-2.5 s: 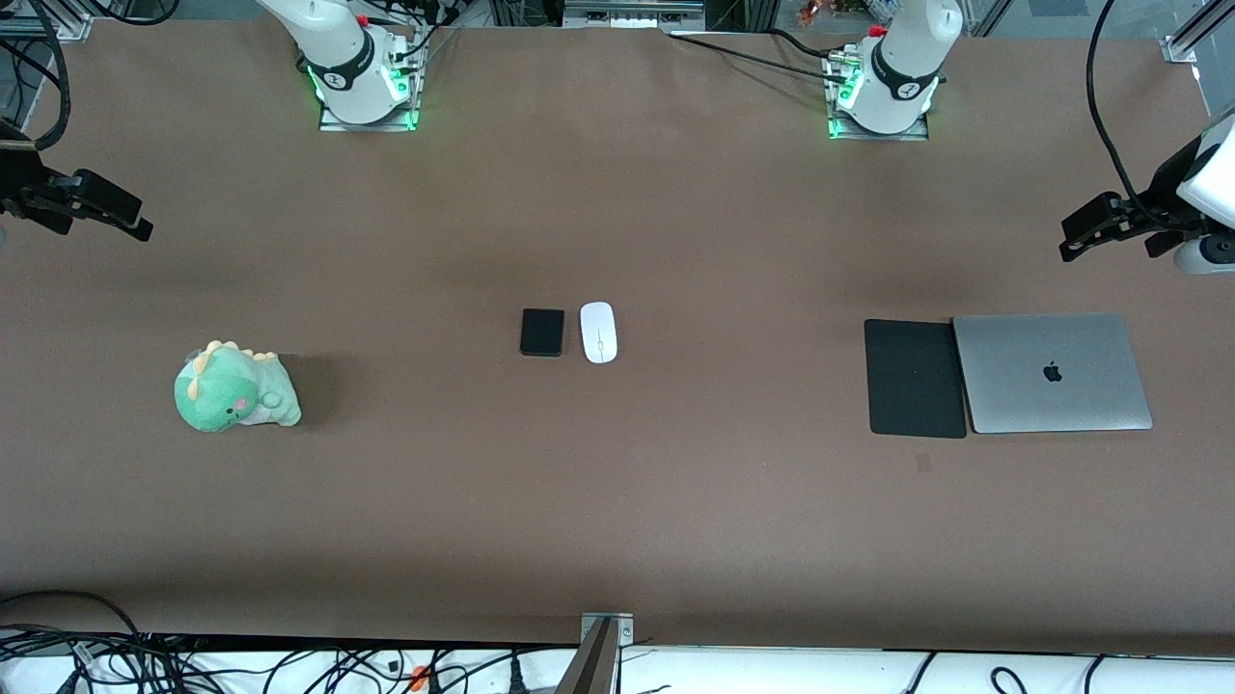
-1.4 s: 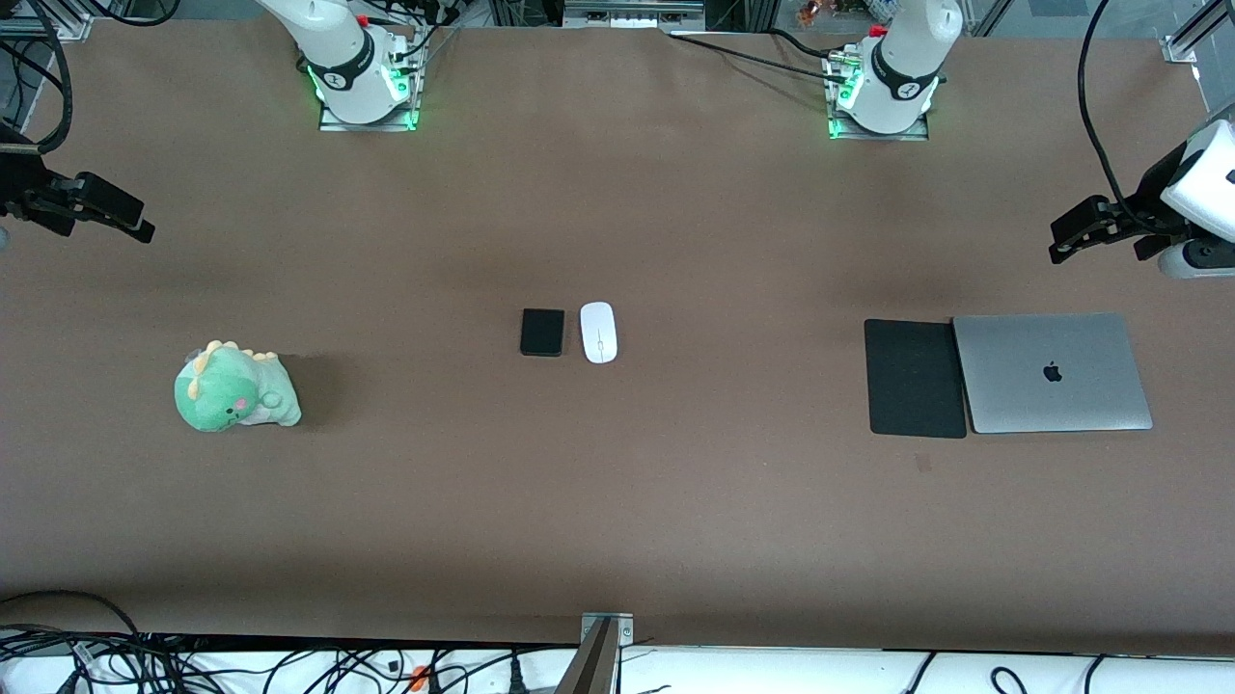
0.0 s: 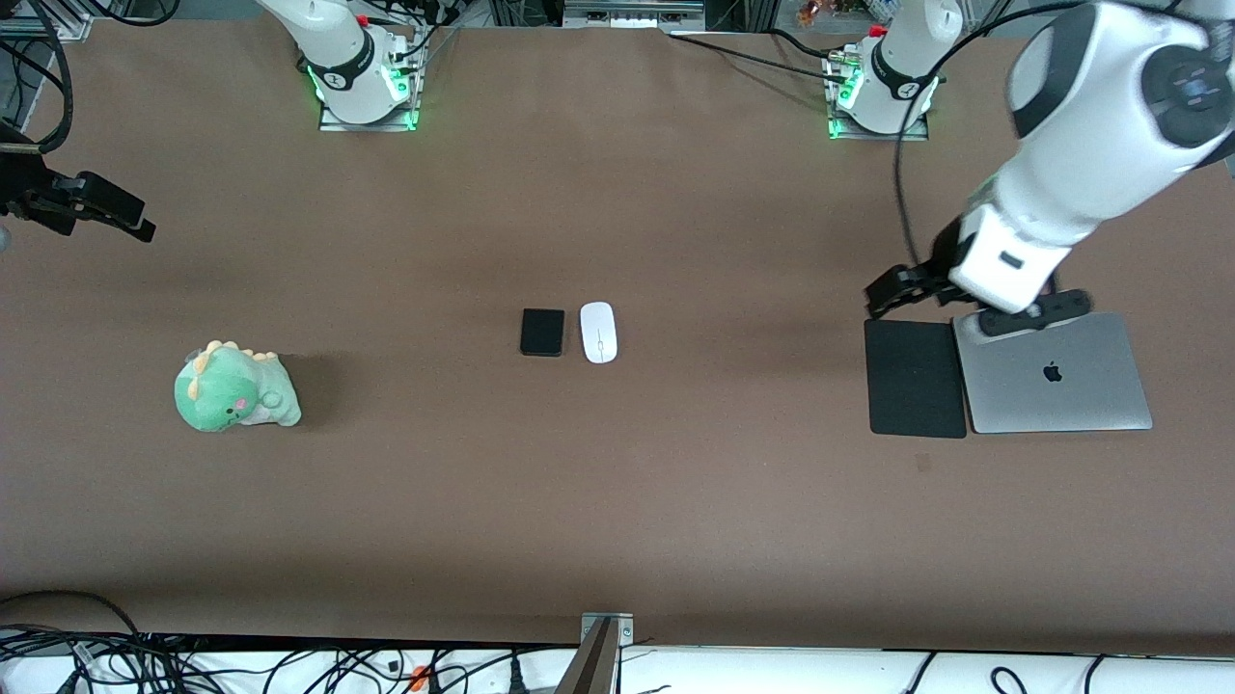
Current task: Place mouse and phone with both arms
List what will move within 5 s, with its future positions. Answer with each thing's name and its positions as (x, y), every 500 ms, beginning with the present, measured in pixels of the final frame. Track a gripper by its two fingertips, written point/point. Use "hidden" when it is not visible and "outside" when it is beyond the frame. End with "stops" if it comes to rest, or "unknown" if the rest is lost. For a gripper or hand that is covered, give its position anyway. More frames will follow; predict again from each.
white computer mouse: (598, 332) (598, 332) (598, 332) (598, 332) (598, 332) (598, 332) (600, 333) (614, 345) (684, 393) (806, 429) (911, 413)
robot's left gripper: (873, 312)/(935, 299) (733, 336)/(792, 327) (632, 322)/(687, 319) (587, 315)/(638, 310) (581, 333)/(628, 322) (574, 334)/(620, 320) (579, 335)/(618, 323) (593, 348)/(623, 338) (657, 398)/(688, 383) (785, 429)/(820, 415) (898, 410)/(937, 402)
robot's right gripper: (75, 228)/(148, 235) (76, 228)/(149, 234) (77, 227)/(149, 233) (77, 227)/(150, 233) (78, 227)/(151, 234) (79, 228)/(152, 235) (81, 230)/(153, 236) (82, 230)/(155, 236) (101, 230)/(173, 234) (171, 241)/(239, 248) (337, 296)/(399, 308)

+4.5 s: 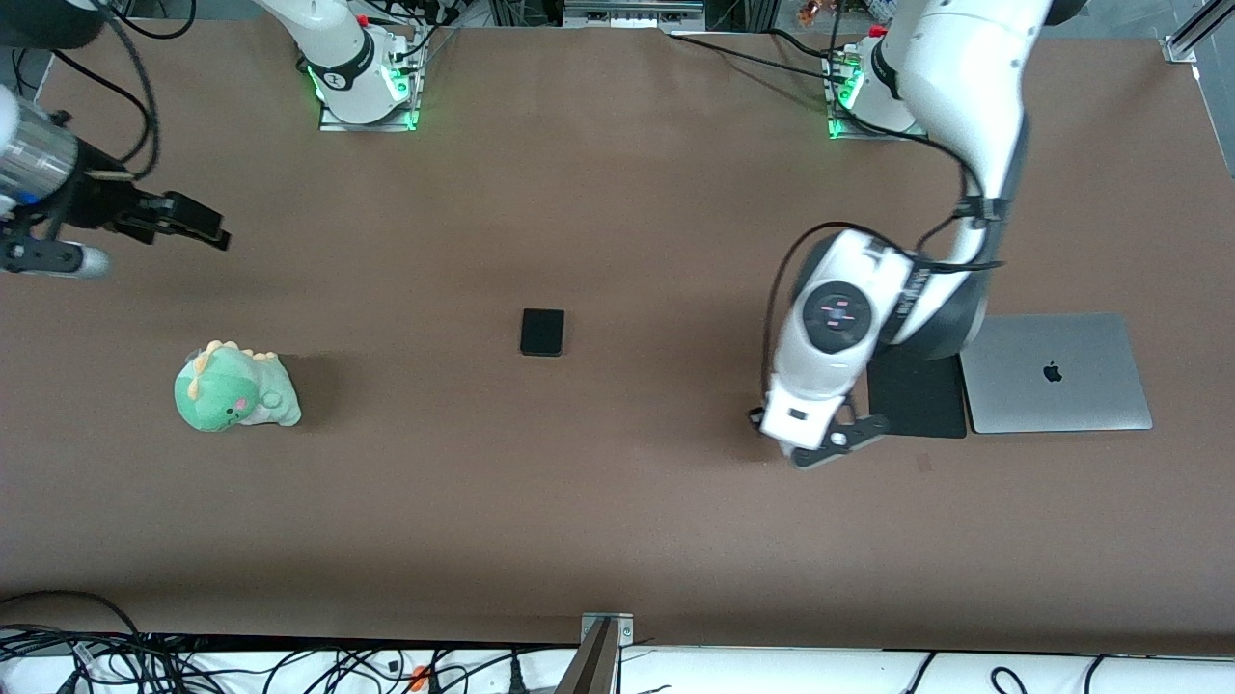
white computer mouse: (799, 430) (904, 414) (925, 391) (918, 380) stops
small black phone: (542, 332) (542, 332) (542, 332) (542, 332) (542, 332) (542, 332) (520, 342) (455, 360) (380, 376) (357, 380) (355, 380)
robot's left gripper: (775, 429)/(810, 414) (894, 412)/(934, 404) (913, 388)/(950, 385) (900, 374)/(936, 372) (893, 377)/(928, 375) (892, 377)/(929, 375) (903, 384)/(954, 385) (977, 373)/(1042, 373) (1053, 310)/(1133, 305) (1053, 262)/(1134, 258) (1058, 265)/(1135, 259)
robot's right gripper: (162, 239)/(230, 245) (325, 292)/(387, 304) (469, 336)/(522, 351) (526, 340)/(575, 350) (518, 344)/(566, 350) (521, 343)/(563, 347) (510, 340)/(551, 341) (421, 372)/(465, 371) (351, 388)/(394, 391) (333, 389)/(375, 391) (326, 393)/(374, 395)

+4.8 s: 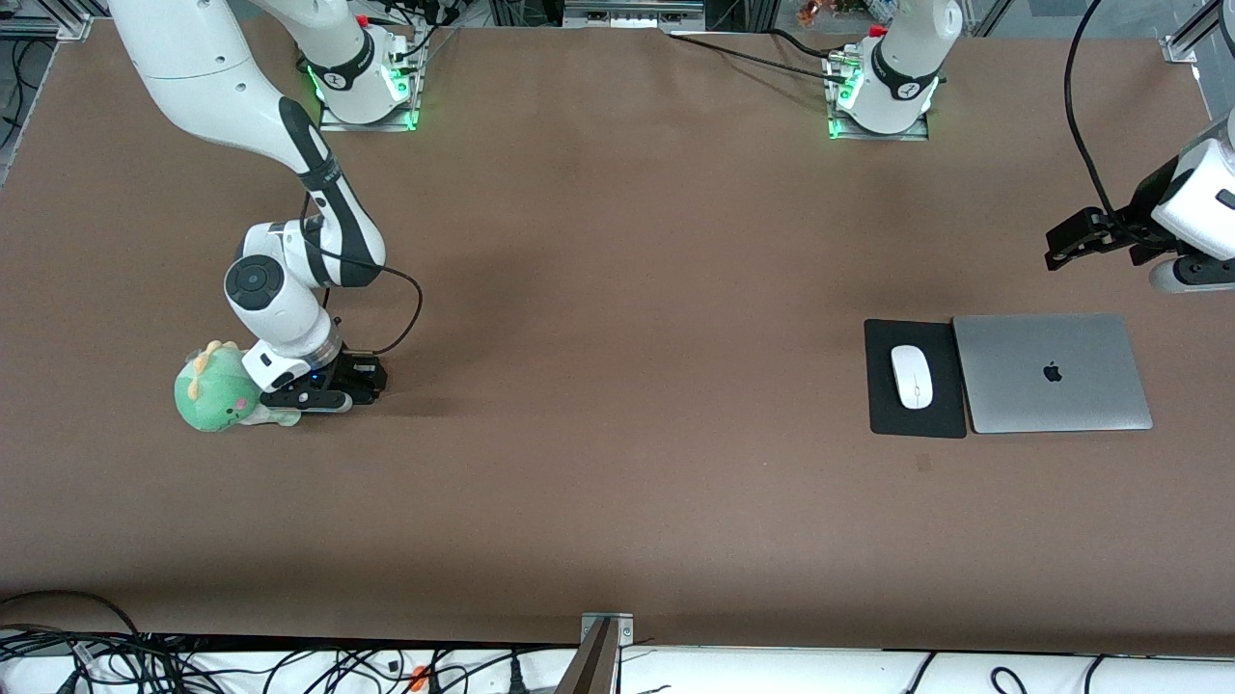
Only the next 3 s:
robot's right gripper: (331, 392)/(373, 394) (324, 396)/(375, 398) (307, 392)/(360, 397) (252, 346)/(312, 351) (156, 259)/(220, 267) (103, 219)/(174, 227) (75, 222)/(151, 230)

